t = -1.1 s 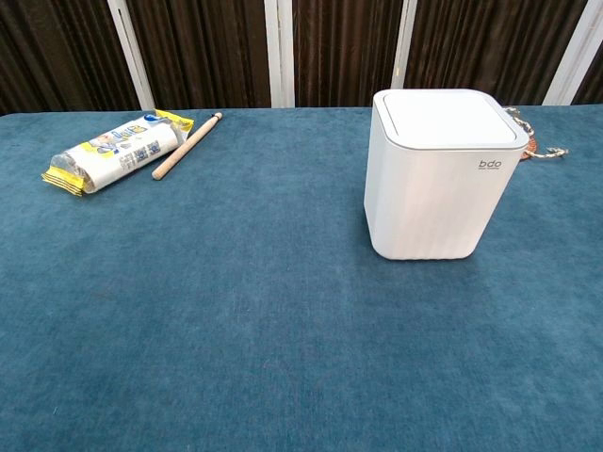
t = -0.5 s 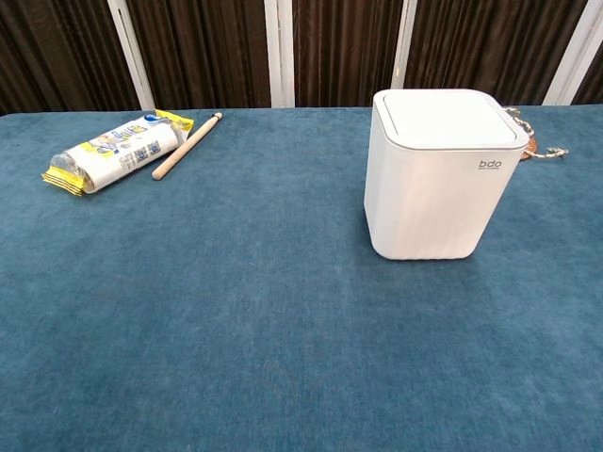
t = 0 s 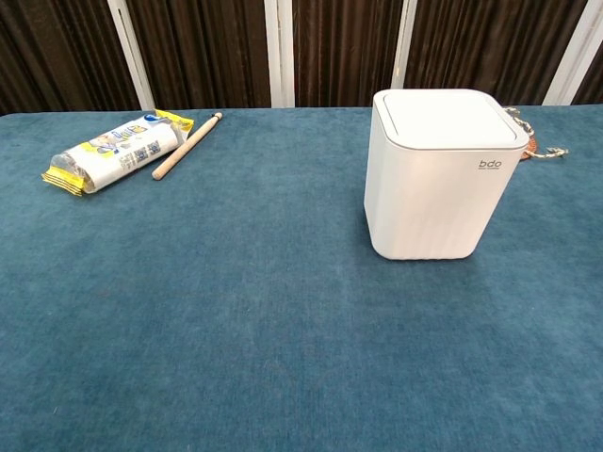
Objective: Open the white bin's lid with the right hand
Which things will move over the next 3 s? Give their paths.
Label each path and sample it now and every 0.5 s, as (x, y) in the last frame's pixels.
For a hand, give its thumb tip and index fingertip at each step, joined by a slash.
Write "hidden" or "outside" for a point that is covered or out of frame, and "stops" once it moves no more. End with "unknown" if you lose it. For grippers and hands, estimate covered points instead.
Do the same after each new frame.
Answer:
white bin lid: (446, 117) (446, 117) (446, 117) (446, 117) (448, 109) (451, 68) (442, 67)
right robot hand: outside (601, 108)/(562, 83) (556, 105)/(471, 106) (530, 132)/(456, 134) (538, 119)/(468, 114) (562, 55)/(507, 25) outside

